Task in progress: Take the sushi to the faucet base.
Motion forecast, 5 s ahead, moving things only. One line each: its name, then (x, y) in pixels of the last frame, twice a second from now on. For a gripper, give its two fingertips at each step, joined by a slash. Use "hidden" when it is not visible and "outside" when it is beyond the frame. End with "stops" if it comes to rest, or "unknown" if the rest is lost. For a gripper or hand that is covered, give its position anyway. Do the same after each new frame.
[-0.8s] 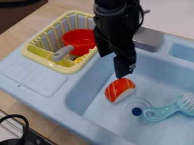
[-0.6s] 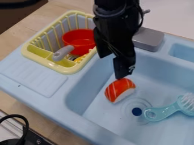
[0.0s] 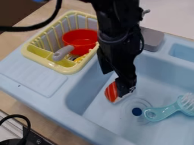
salmon sushi toy: (120, 90) (120, 90) (121, 90) (122, 91) (122, 89) (134, 72) (145, 50) (150, 39) (150, 34) stops
black robot gripper: (106, 73)/(121, 96) (110, 80)/(124, 102) (112, 87)/(123, 105) (112, 91)/(120, 105) (111, 88)/(120, 102) (123, 72)/(133, 85) (134, 52)/(148, 64) (139, 41)/(156, 51) (139, 37)/(158, 44) (136, 37)/(158, 45) (134, 36)/(157, 46)

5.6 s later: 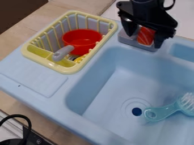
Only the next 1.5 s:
black robot gripper: (130, 36)/(157, 48) (119, 40)/(148, 52) (109, 46)/(139, 58) (100, 58)/(129, 71)

